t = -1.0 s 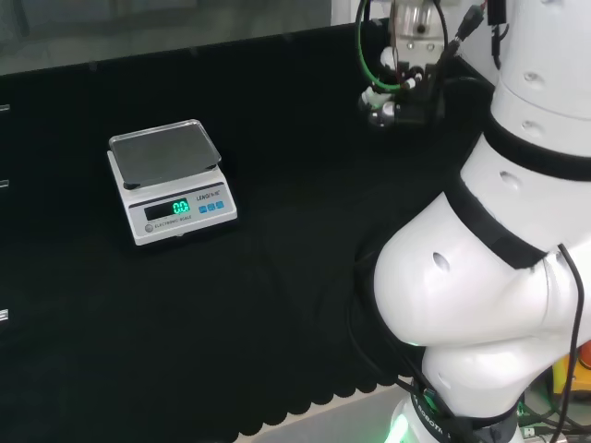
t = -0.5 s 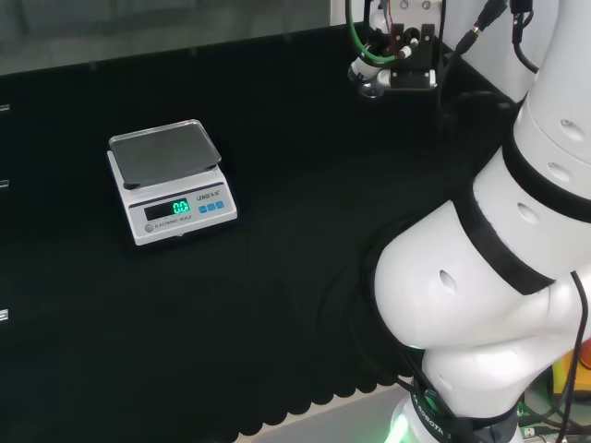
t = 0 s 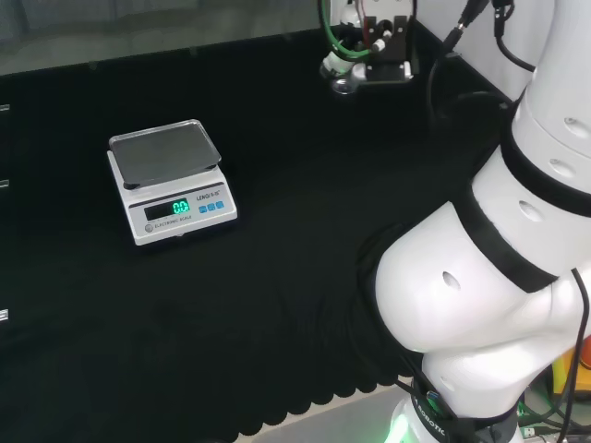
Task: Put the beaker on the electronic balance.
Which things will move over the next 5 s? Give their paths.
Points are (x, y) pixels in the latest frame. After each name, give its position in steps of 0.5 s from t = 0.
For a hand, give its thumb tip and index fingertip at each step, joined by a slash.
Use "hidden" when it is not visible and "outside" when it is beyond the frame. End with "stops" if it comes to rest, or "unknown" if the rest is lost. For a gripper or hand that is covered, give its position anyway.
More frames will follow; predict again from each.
clear glass beaker: (344, 75) (299, 72) (247, 81) (201, 92) (183, 111) (165, 131) (163, 135) (166, 138) stops
five-fingered robot hand: (328, 74)/(359, 72) (283, 72)/(316, 70) (231, 81)/(265, 78) (186, 92)/(221, 88) (169, 112)/(203, 108) (151, 132)/(186, 127) (151, 137)/(183, 133) (151, 139)/(184, 136) (152, 142)/(186, 139) (152, 142)/(187, 138) (150, 138)/(185, 134)

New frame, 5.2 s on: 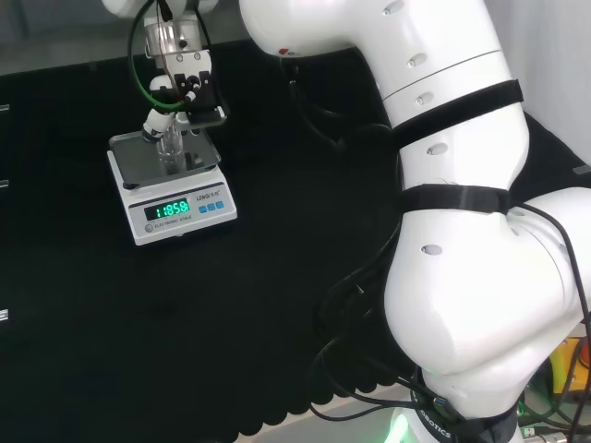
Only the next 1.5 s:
five-fingered robot hand: (150, 137)/(184, 132) (142, 138)/(185, 133) (127, 127)/(183, 123) (128, 113)/(188, 111)

